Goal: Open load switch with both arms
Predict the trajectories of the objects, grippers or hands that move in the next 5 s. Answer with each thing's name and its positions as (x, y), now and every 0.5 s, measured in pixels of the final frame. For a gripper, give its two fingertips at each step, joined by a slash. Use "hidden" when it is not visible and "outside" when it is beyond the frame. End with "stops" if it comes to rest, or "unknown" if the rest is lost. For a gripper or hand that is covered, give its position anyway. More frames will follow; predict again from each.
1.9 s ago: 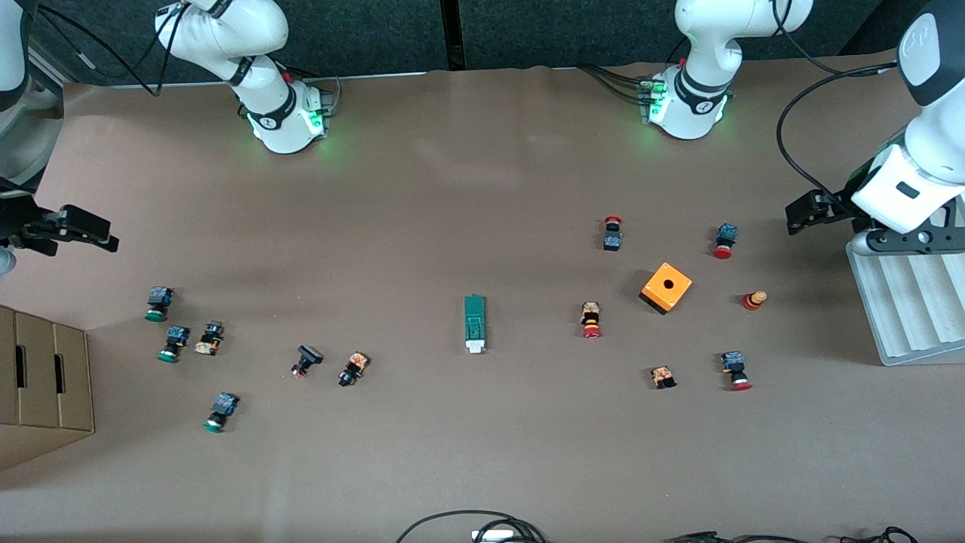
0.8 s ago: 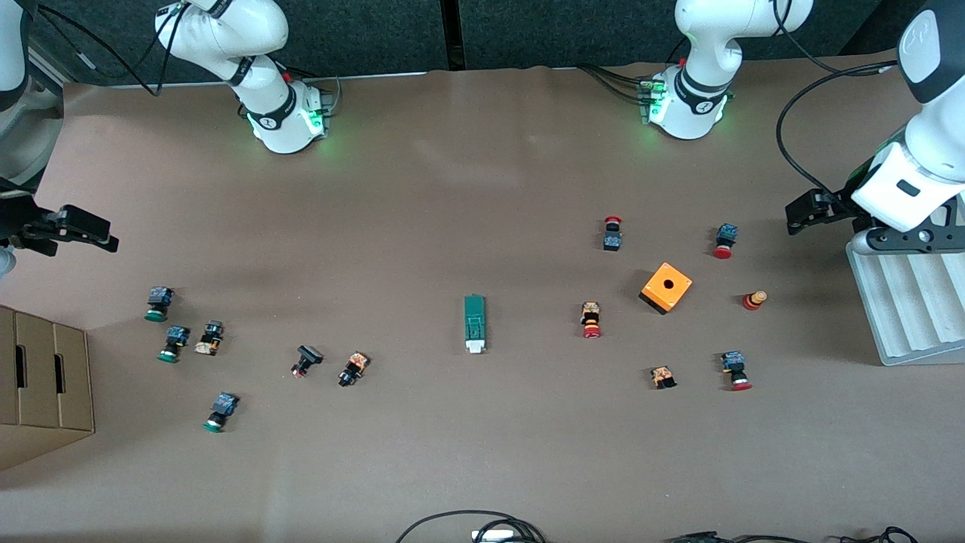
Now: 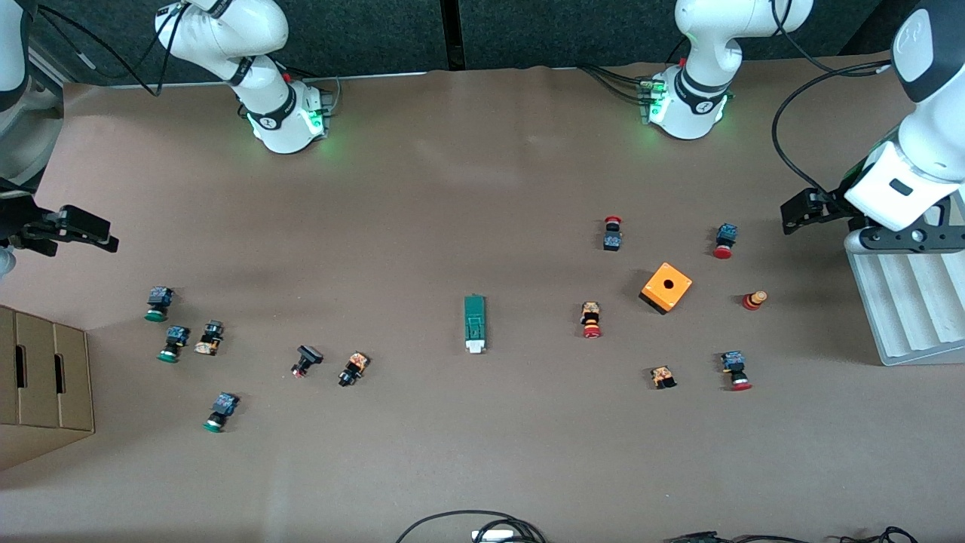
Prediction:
robot's left gripper: (787, 231)/(847, 231) (784, 231)/(844, 231) (752, 228)/(813, 232) (698, 224)/(756, 225) (618, 232)/(674, 227) (551, 237)/(604, 225) (490, 246)/(539, 232) (458, 264)/(504, 256) (448, 288)/(490, 284) (441, 295)/(481, 293) (447, 297)/(485, 295)
robot's right gripper: (56, 253)/(113, 249) (56, 253)/(113, 249) (56, 253)/(113, 249) (56, 253)/(113, 249) (56, 253)/(113, 249) (55, 253)/(113, 249) (55, 253)/(112, 250) (56, 254)/(112, 250) (121, 279)/(173, 273) (148, 281)/(197, 278) (246, 295)/(287, 309)

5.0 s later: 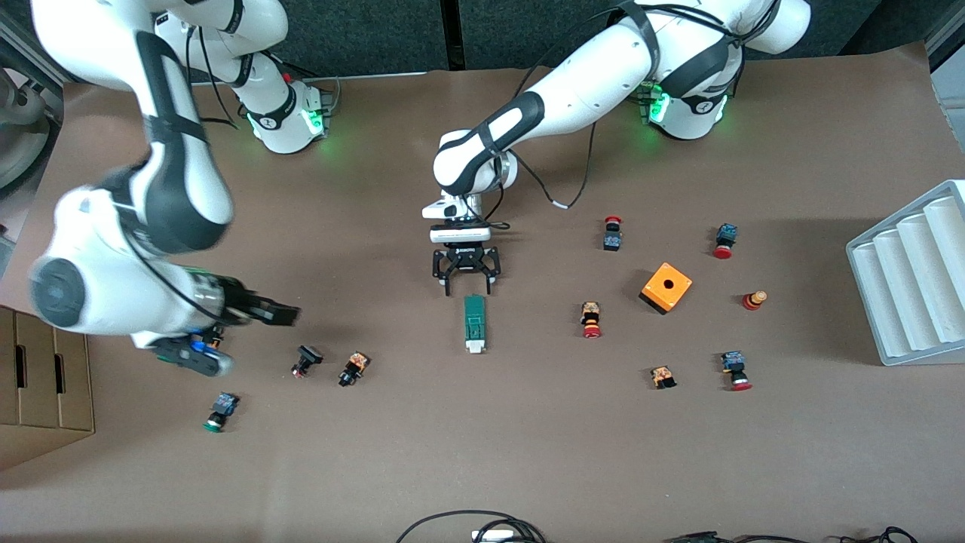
robot's right gripper: (251, 296)/(292, 311) (347, 307)/(377, 340) (431, 323)/(444, 362) (460, 329)/(466, 367) (472, 325)/(476, 361) (477, 323)/(481, 357) (482, 326)/(484, 352) stops

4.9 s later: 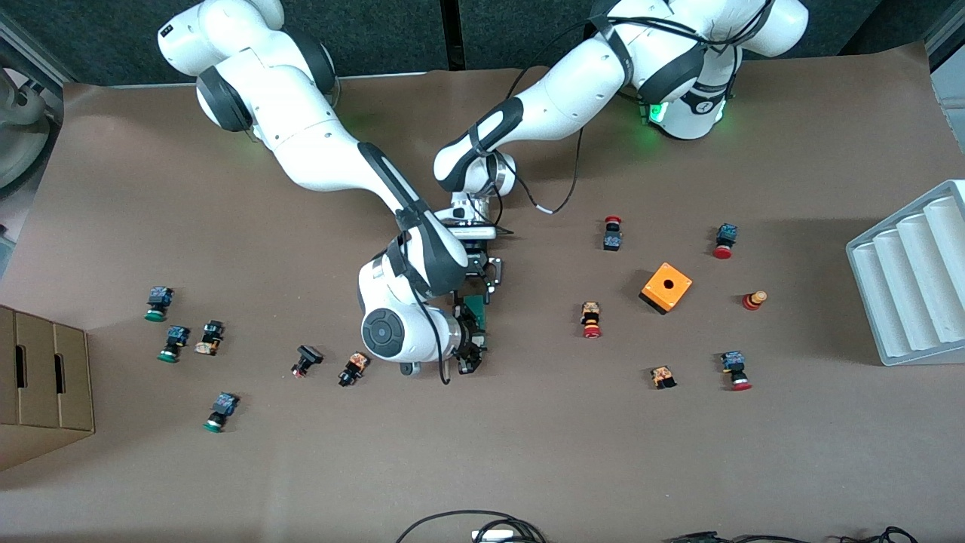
robot's right gripper: (479, 331)/(481, 346) (479, 329)/(481, 345) (479, 324)/(481, 340) (478, 323)/(481, 337) (477, 319)/(480, 333) (475, 315)/(478, 329) (476, 311)/(479, 324) (476, 307)/(479, 320) (475, 301)/(478, 314) stops

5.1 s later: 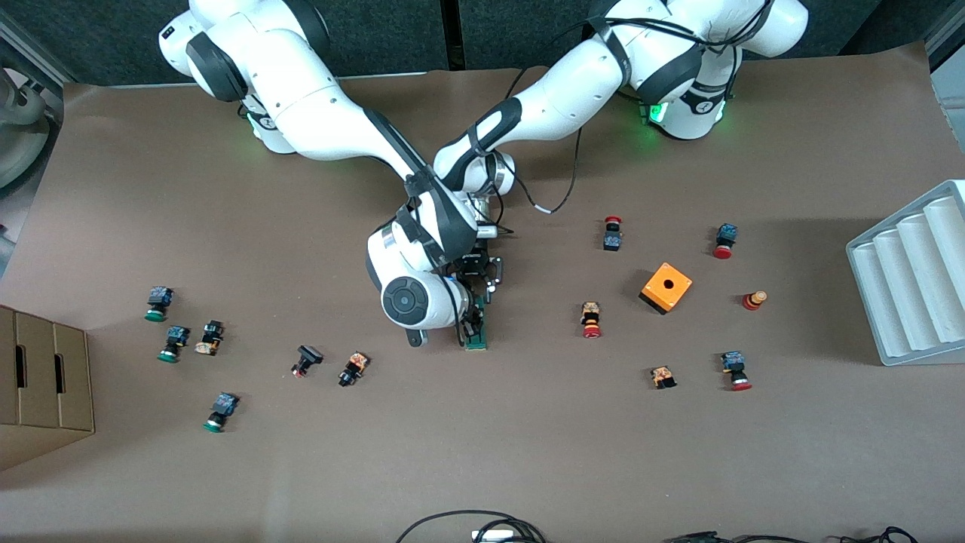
robot's left gripper: (456, 306)/(485, 305) (456, 305)/(485, 305) (456, 305)/(485, 305) (456, 305)/(486, 305) (455, 305)/(487, 304) (449, 302)/(487, 300) (446, 299)/(485, 295) (452, 291)/(491, 289) (453, 283)/(492, 289) (471, 277)/(513, 288) (498, 282)/(544, 300)
robot's right gripper: (472, 297)/(476, 310) (473, 298)/(477, 310) (473, 298)/(477, 310) (469, 294)/(477, 319) (371, 290)/(402, 324) (193, 259)/(239, 272) (107, 231)/(158, 232) (89, 238)/(143, 240) (80, 240)/(135, 242) stops

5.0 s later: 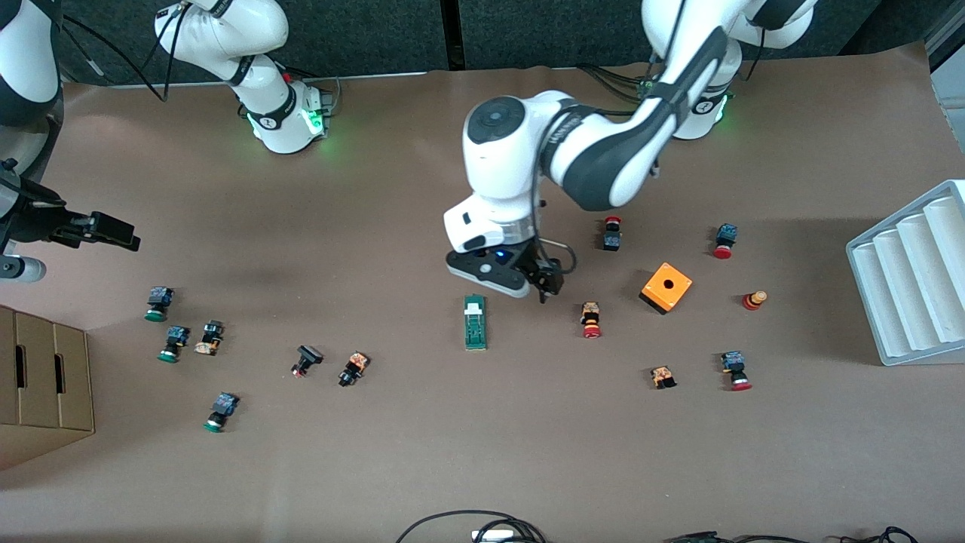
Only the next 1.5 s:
robot's left gripper: (494, 282)/(540, 299) (557, 282)/(611, 300) (659, 284)/(722, 294) (759, 260)/(822, 264)

